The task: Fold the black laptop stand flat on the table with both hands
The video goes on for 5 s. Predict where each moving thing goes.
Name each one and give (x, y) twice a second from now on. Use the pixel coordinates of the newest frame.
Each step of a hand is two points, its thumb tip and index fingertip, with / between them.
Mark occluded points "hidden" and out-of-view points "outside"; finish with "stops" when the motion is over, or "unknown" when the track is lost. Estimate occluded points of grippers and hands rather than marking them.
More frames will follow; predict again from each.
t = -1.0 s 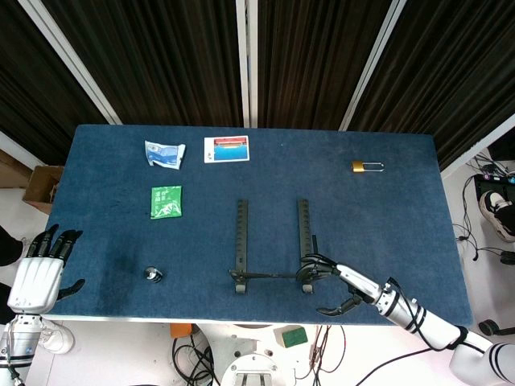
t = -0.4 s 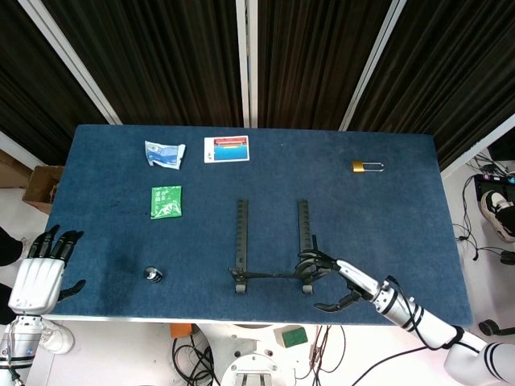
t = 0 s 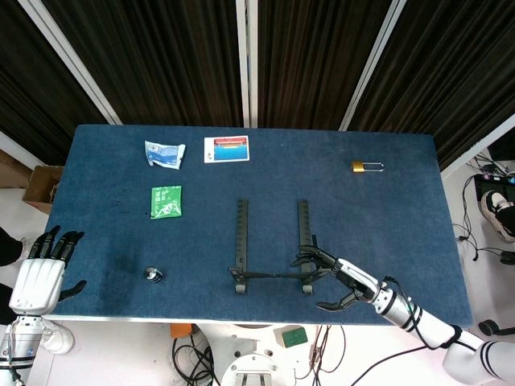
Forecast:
black laptop stand: (273, 248) (273, 248) (273, 248) (273, 248) (273, 248) (273, 246) (273, 246) (273, 246) (273, 246) (270, 245) (263, 241)
left robot hand: (86, 281)/(84, 233) (88, 282)/(85, 233) (94, 281)/(94, 232) (131, 274)/(139, 227) (136, 271)/(145, 225) (140, 262)/(150, 216) (175, 242)/(195, 201) (211, 228)/(235, 191) (230, 224)/(255, 187) (231, 224)/(255, 188) (236, 226)/(257, 194)
right robot hand: (316, 304)/(291, 265) (315, 303)/(289, 257) (315, 299)/(291, 261) (310, 301)/(290, 260) (296, 260)/(291, 215) (316, 236)/(328, 183) (324, 254)/(317, 212) (331, 265)/(318, 243) (324, 261)/(313, 242) (309, 258)/(299, 240) (287, 259)/(277, 243)

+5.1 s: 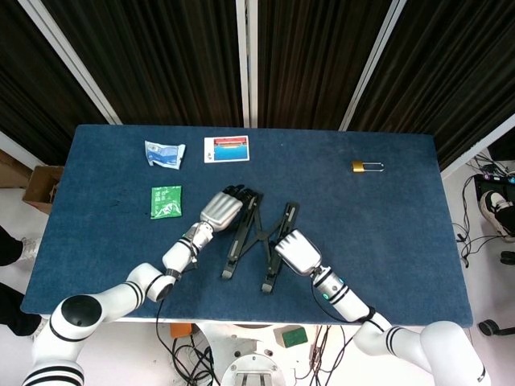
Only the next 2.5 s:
left robot hand: (237, 226)/(257, 195) (229, 229)/(246, 192) (191, 226)/(201, 178) (155, 232)/(157, 180) (146, 229)/(147, 177) (90, 236)/(88, 183)
right robot hand: (282, 259)/(272, 244) (269, 262)/(255, 246) (259, 266)/(231, 246) (248, 254)/(228, 240) (250, 249)/(235, 235) (294, 249)/(262, 210)

